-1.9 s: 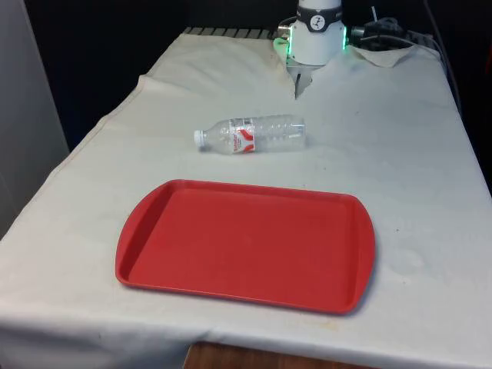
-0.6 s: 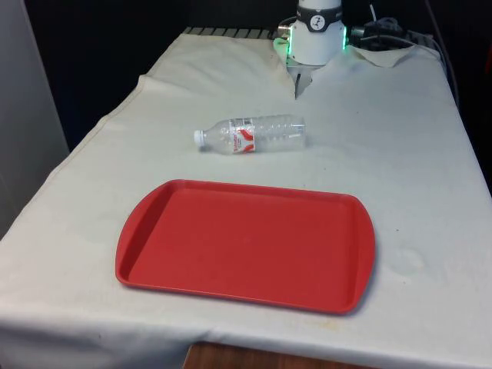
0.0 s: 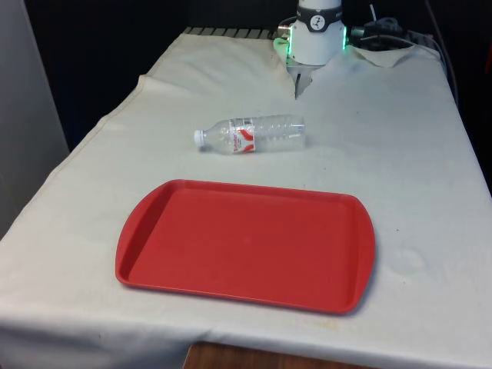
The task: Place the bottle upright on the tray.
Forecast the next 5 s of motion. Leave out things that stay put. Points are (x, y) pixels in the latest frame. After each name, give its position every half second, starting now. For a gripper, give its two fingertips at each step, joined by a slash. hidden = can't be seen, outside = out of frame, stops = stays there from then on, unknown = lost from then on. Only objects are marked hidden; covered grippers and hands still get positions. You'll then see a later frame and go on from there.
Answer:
black two-finger gripper: outside outside outside (239, 7)/(296, 6) (238, 22)/(292, 21) (236, 36)/(289, 37) (236, 47)/(286, 50) (238, 53)/(285, 59) (238, 54)/(284, 62) (240, 57)/(283, 67) (242, 64)/(283, 77)

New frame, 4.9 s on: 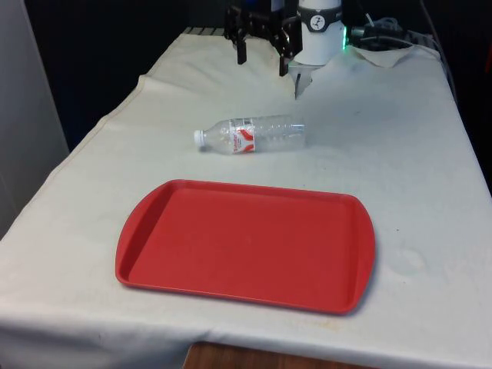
black two-finger gripper: (241, 62)/(283, 75) (244, 71)/(282, 85) (247, 77)/(281, 93) (249, 83)/(281, 101) (249, 87)/(277, 105) (250, 90)/(275, 109) (252, 89)/(274, 107) (253, 89)/(273, 107) (254, 93)/(273, 113) (253, 100)/(269, 120) (249, 103)/(263, 124)

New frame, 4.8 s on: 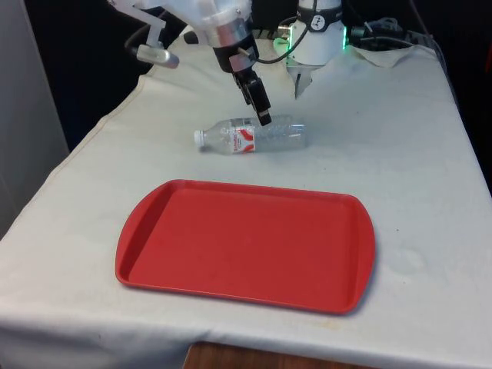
black two-finger gripper: (251, 103)/(266, 124) (247, 103)/(259, 124) (244, 105)/(252, 125) (240, 110)/(246, 132) (235, 115)/(242, 139) (236, 118)/(244, 142) (239, 119)/(246, 143) (240, 122)/(247, 146) stops

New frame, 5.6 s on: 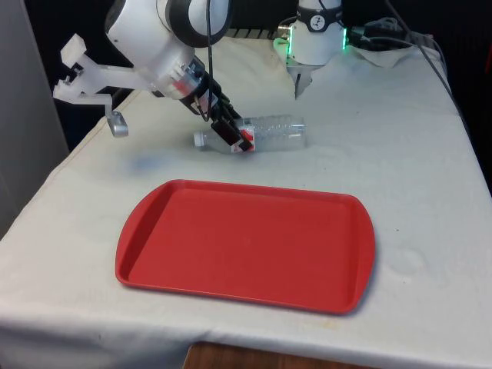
clear plastic bottle: (252, 135) (252, 133) (251, 128) (250, 124) (249, 110) (250, 95) (253, 83) (255, 76) (253, 68) (248, 66) (239, 72)
black two-finger gripper: (241, 123)/(248, 148) (242, 123)/(249, 145) (244, 123)/(248, 139) (243, 120)/(247, 135) (242, 108)/(246, 122) (243, 94)/(247, 108) (245, 82)/(249, 95) (247, 76)/(251, 89) (244, 69)/(248, 81) (238, 67)/(241, 79) (228, 72)/(229, 84)

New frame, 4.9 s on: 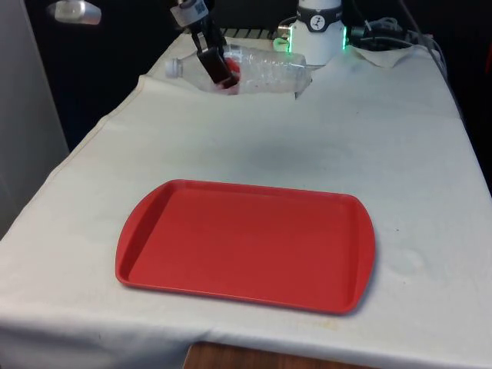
clear plastic bottle: (241, 71) (229, 75) (222, 76) (216, 78) (209, 78) (200, 79) (190, 79) (182, 79) (178, 80) (174, 80) (170, 80)
black two-finger gripper: (230, 72)/(231, 83) (220, 75)/(219, 87) (213, 75)/(211, 88) (207, 76)/(204, 89) (200, 77)/(195, 90) (190, 76)/(184, 89) (181, 75)/(173, 88) (172, 75)/(163, 88) (167, 75)/(157, 88) (162, 75)/(151, 88) (159, 73)/(148, 85)

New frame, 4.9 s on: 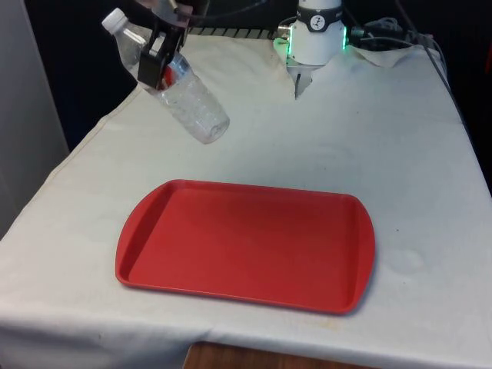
clear plastic bottle: (171, 80) (168, 78) (175, 80) (187, 87) (198, 99) (211, 117) (223, 138) (228, 149) (231, 157) (232, 164) (232, 171)
black two-finger gripper: (159, 73)/(148, 85) (158, 71)/(146, 83) (164, 70)/(153, 82) (176, 76)/(166, 88) (188, 88)/(178, 99) (201, 104)/(194, 115) (213, 125)/(208, 138) (220, 135)/(215, 149) (223, 143)/(218, 157) (223, 150)/(219, 164) (224, 156)/(219, 171)

